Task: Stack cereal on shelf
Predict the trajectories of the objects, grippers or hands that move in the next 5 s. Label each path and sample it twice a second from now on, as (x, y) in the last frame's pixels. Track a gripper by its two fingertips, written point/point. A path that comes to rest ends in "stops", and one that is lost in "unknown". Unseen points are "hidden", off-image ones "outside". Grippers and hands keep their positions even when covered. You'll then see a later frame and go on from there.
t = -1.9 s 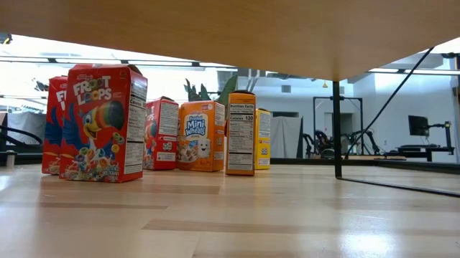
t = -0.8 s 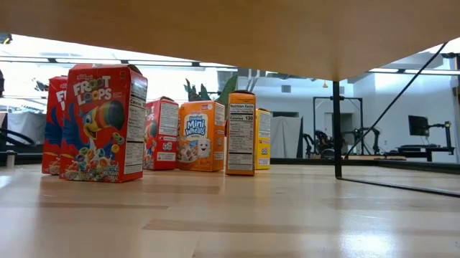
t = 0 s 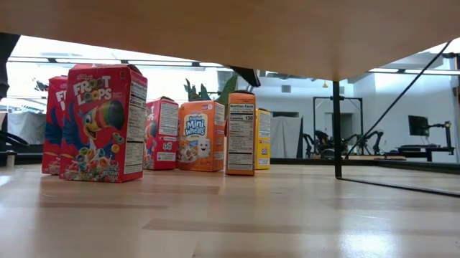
yellow cereal box: (254, 138) (254, 138) (254, 138) (254, 138) (254, 138) (253, 139) (257, 114) (264, 73) hidden hidden hidden
black robot gripper: (254, 87)/(260, 85) (244, 108)/(254, 102) (244, 118)/(258, 115) (244, 120)/(262, 117) (244, 121)/(261, 118) (247, 122)/(258, 119) outside outside outside outside outside

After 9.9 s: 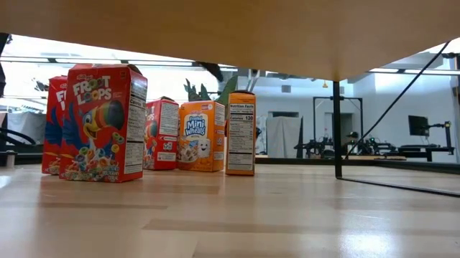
orange Mini Wheats cereal box: (241, 133) (241, 133) (241, 133) (241, 133) (239, 133) (228, 105) (223, 44) hidden hidden hidden hidden
black robot gripper: (221, 82)/(259, 70) (226, 91)/(265, 81) (227, 103)/(267, 95) (231, 106)/(259, 100) (233, 105)/(252, 102) (224, 90)/(243, 89) outside outside outside outside outside

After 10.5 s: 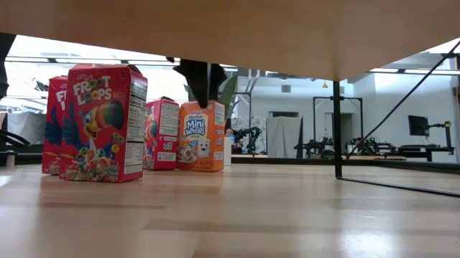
orange Mini Wheats cereal box: (201, 136) (201, 136) (201, 136) (201, 135) (202, 101) hidden hidden hidden hidden hidden hidden
black robot gripper: (203, 108)/(213, 109) (202, 111)/(212, 111) (201, 115)/(210, 114) (203, 114)/(207, 113) (202, 78)/(205, 78) outside outside outside outside outside outside

